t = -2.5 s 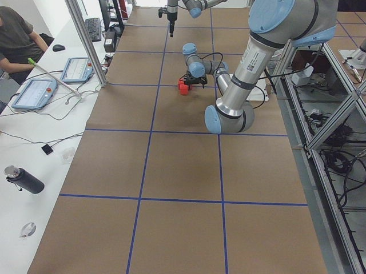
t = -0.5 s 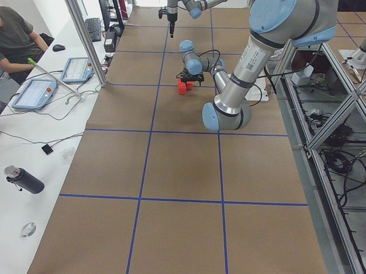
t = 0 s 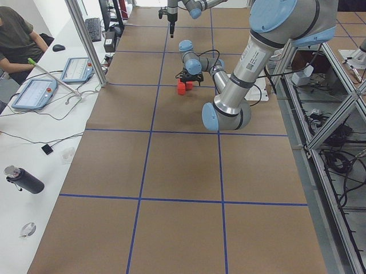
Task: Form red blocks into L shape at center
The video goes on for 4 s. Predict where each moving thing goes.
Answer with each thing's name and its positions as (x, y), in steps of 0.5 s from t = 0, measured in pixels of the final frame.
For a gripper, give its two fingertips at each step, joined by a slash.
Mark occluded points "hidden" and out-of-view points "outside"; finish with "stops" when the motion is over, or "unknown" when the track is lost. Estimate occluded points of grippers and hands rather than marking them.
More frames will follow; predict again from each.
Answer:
robot's left gripper: (199, 86)/(187, 86) (205, 83)/(192, 84) (203, 87)/(190, 85) (193, 101)/(182, 94) (176, 125)/(170, 112) (163, 150)/(165, 133) (165, 158)/(167, 140) stops
robot's right gripper: (172, 38)/(173, 33) (172, 39)/(173, 33) (173, 39)/(174, 33) (171, 31)/(172, 26) (171, 17)/(171, 12) (171, 13)/(171, 8) stops

